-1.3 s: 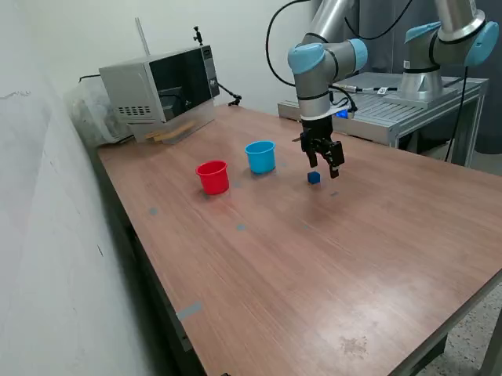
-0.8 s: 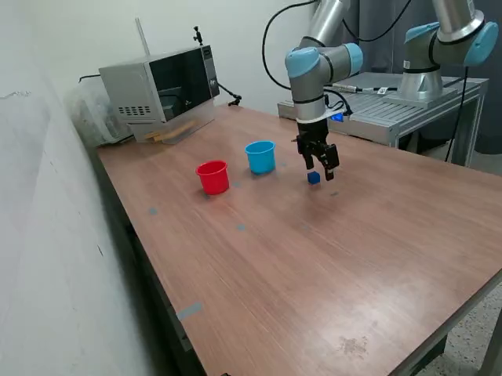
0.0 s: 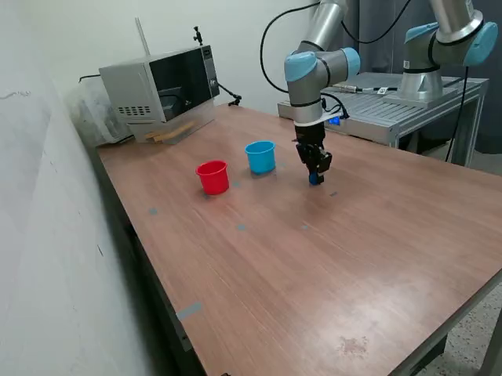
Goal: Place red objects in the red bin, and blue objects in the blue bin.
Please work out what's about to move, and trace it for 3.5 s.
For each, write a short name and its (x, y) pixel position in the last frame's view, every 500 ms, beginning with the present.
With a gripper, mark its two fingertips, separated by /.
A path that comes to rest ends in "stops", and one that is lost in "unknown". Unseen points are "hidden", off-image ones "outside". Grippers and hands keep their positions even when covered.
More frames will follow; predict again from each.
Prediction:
small blue cube: (314, 178) (307, 173) (278, 147) (261, 136) (258, 134) hidden hidden hidden
gripper: (318, 180)/(318, 180) (312, 175)/(312, 175) (280, 149)/(280, 149) (263, 137)/(263, 137) (259, 135)/(259, 135) (257, 126)/(265, 138) (269, 112)/(280, 122) (300, 68)/(318, 75)

